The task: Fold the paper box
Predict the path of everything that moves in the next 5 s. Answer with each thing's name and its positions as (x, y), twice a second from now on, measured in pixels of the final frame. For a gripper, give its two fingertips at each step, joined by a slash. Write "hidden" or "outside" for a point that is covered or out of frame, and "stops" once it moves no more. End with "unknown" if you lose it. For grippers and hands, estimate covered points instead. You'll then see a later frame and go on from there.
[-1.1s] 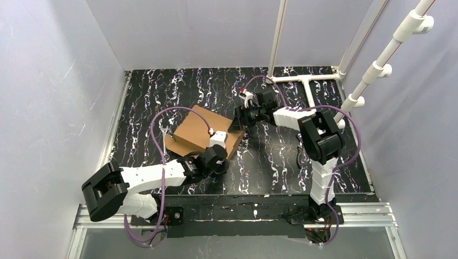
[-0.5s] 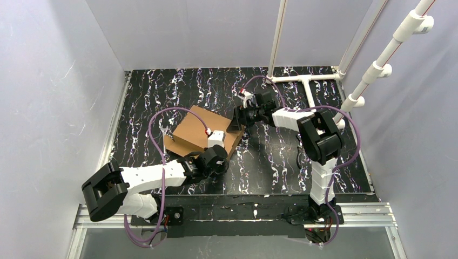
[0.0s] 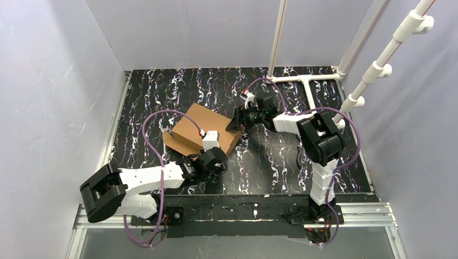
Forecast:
robot's left gripper: (221, 159)/(222, 159) (217, 156)/(218, 156) (213, 154)/(214, 154) (212, 152)/(213, 153) (211, 152)/(213, 153) (208, 149)/(217, 152) (203, 161)/(215, 168) (203, 168)/(220, 179) (207, 169)/(215, 174) (212, 170)/(213, 170) (210, 170)/(210, 171)

